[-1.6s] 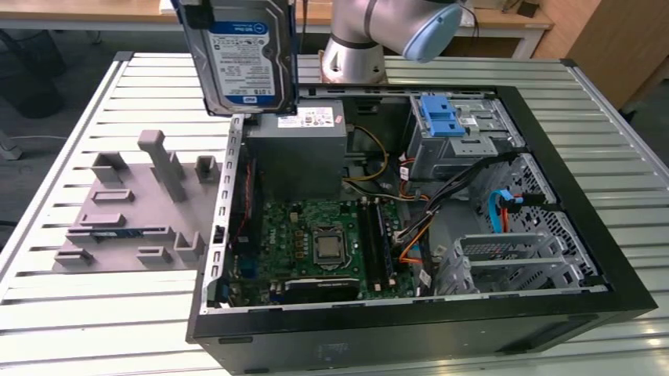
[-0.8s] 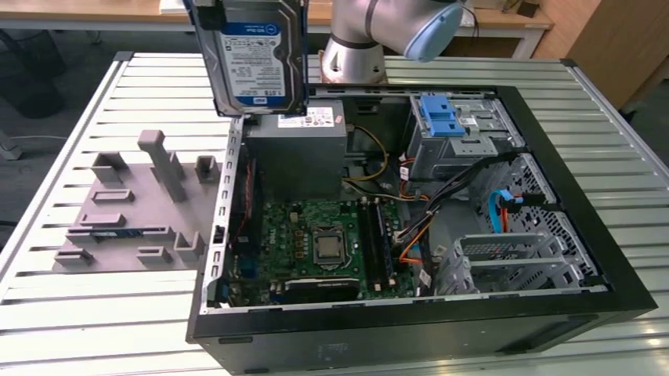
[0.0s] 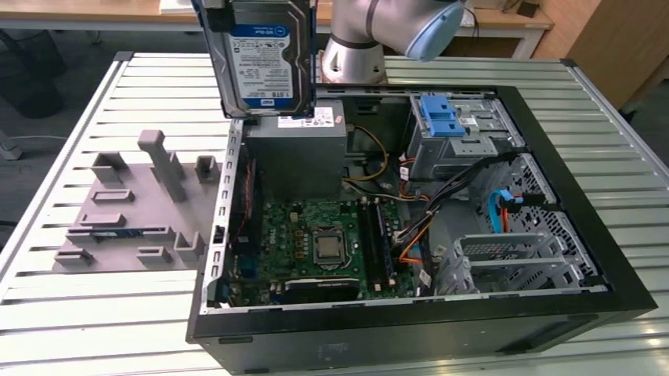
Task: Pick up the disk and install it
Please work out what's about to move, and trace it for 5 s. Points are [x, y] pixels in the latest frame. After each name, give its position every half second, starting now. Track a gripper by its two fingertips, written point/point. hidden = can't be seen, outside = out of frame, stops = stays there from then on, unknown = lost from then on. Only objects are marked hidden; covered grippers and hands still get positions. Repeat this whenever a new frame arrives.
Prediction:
hard disk in blue caddy: [261, 56] [266, 56] [270, 57] [275, 57] [279, 57] [284, 57] [290, 57] [295, 57] [300, 57] [305, 57] [310, 57]
gripper: [231, 19]/[227, 32] [236, 19]/[233, 33] [241, 20]/[238, 33] [246, 21]/[243, 34] [250, 21]/[247, 34] [254, 21]/[252, 34] [259, 21]/[257, 34] [266, 21]/[264, 34] [271, 21]/[269, 34] [276, 21]/[274, 34] [281, 21]/[280, 34]

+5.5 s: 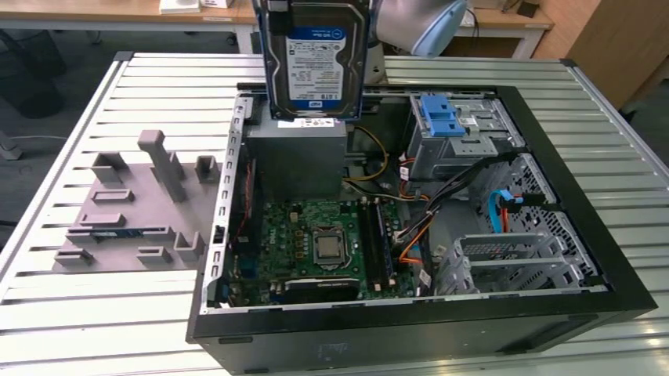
hard disk in blue caddy: [315, 57] [321, 57] [329, 57] [336, 57] [343, 57] [350, 57] [357, 57] [363, 58] stops
gripper: [286, 21]/[285, 34] [293, 22]/[292, 35] [299, 22]/[299, 35] [306, 22]/[306, 35] [313, 22]/[314, 35] [320, 22]/[321, 35] [327, 22]/[328, 35] [336, 22]/[337, 35] stops

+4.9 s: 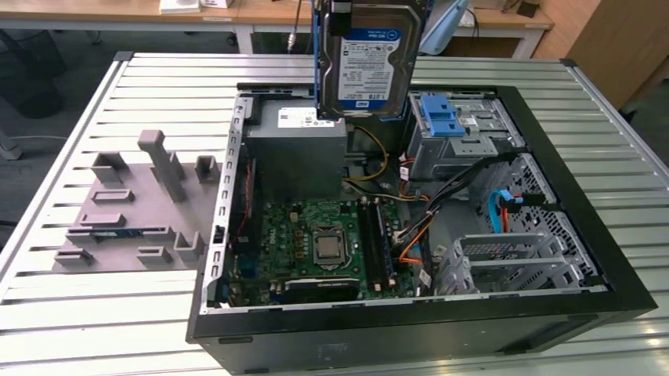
hard disk in blue caddy: [368, 59] [368, 59] [368, 59] [369, 61] [369, 63] [370, 65] [370, 67] [370, 69] [371, 71] stops
gripper: [339, 22]/[341, 35] [339, 22]/[341, 35] [339, 23]/[341, 36] [340, 26]/[341, 39] [340, 28]/[342, 41] [340, 29]/[342, 43] [341, 31]/[342, 44] [341, 32]/[342, 46] [342, 35]/[343, 49] [342, 38]/[343, 52] [343, 40]/[344, 55]

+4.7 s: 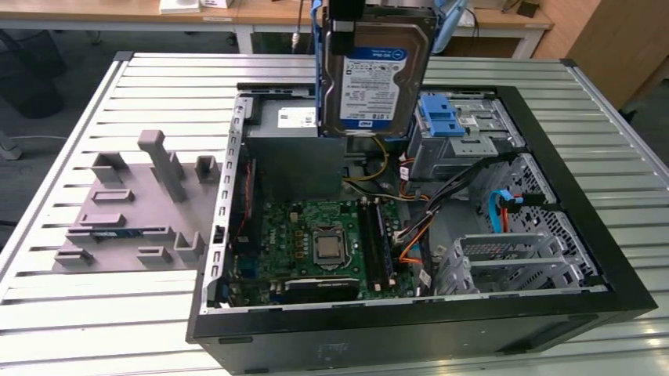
hard disk in blue caddy: [372, 75] [373, 76] [373, 77] [374, 79] [376, 83] [378, 88] [387, 93] [393, 98] [397, 103] [398, 107] [400, 112]
gripper: [342, 39]/[343, 54] [343, 41]/[344, 55] [343, 41]/[344, 55] [343, 43]/[344, 58] [344, 47]/[345, 62] [345, 52]/[346, 68] [355, 55]/[357, 71] [362, 60]/[365, 76] [364, 66]/[366, 83] [364, 68]/[366, 85] [366, 77]/[368, 95]

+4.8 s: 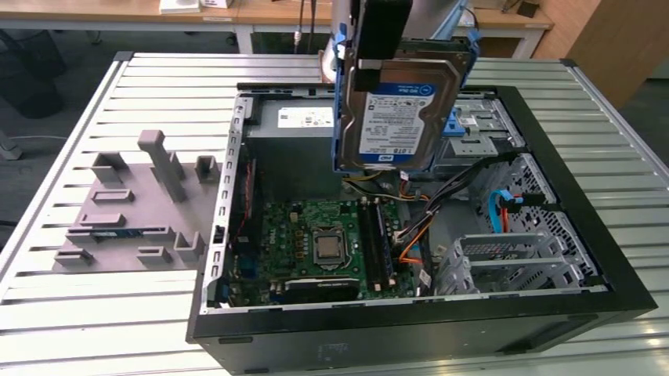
hard disk in blue caddy: [398, 109] [403, 117] [408, 125] [413, 134] [417, 142] [420, 150] [423, 159] [429, 166] [437, 173] [444, 180] [448, 185]
gripper: [365, 72]/[367, 89] [367, 83]/[369, 102] [368, 90]/[371, 110] [377, 98]/[380, 118] [381, 105]/[385, 126] [382, 115]/[386, 136] [384, 121]/[389, 144] [392, 131]/[397, 154] [405, 135]/[411, 159] [408, 142]/[414, 166] [410, 146]/[416, 171]

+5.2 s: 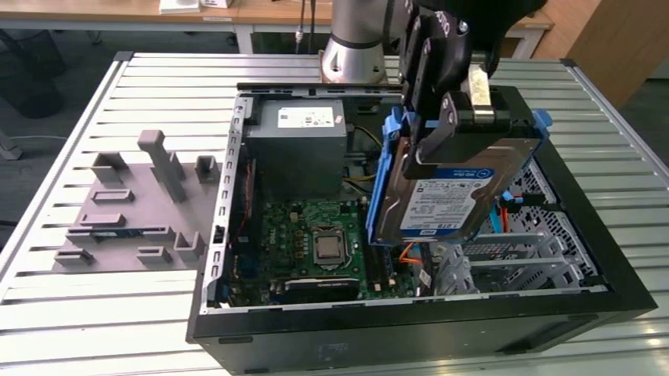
hard disk in blue caddy: [451, 186] [464, 187] [479, 187] [485, 188] [490, 190] [496, 192] [501, 193] [506, 194] [513, 195] [521, 196] [530, 197]
gripper: [413, 147]/[419, 172] [427, 148]/[434, 173] [445, 149]/[453, 174] [450, 149]/[459, 174] [452, 152]/[461, 177] [459, 154]/[468, 179] [467, 154]/[477, 179] [468, 155]/[477, 180] [472, 158]/[482, 183] [484, 159]/[495, 184] [496, 160]/[508, 185]

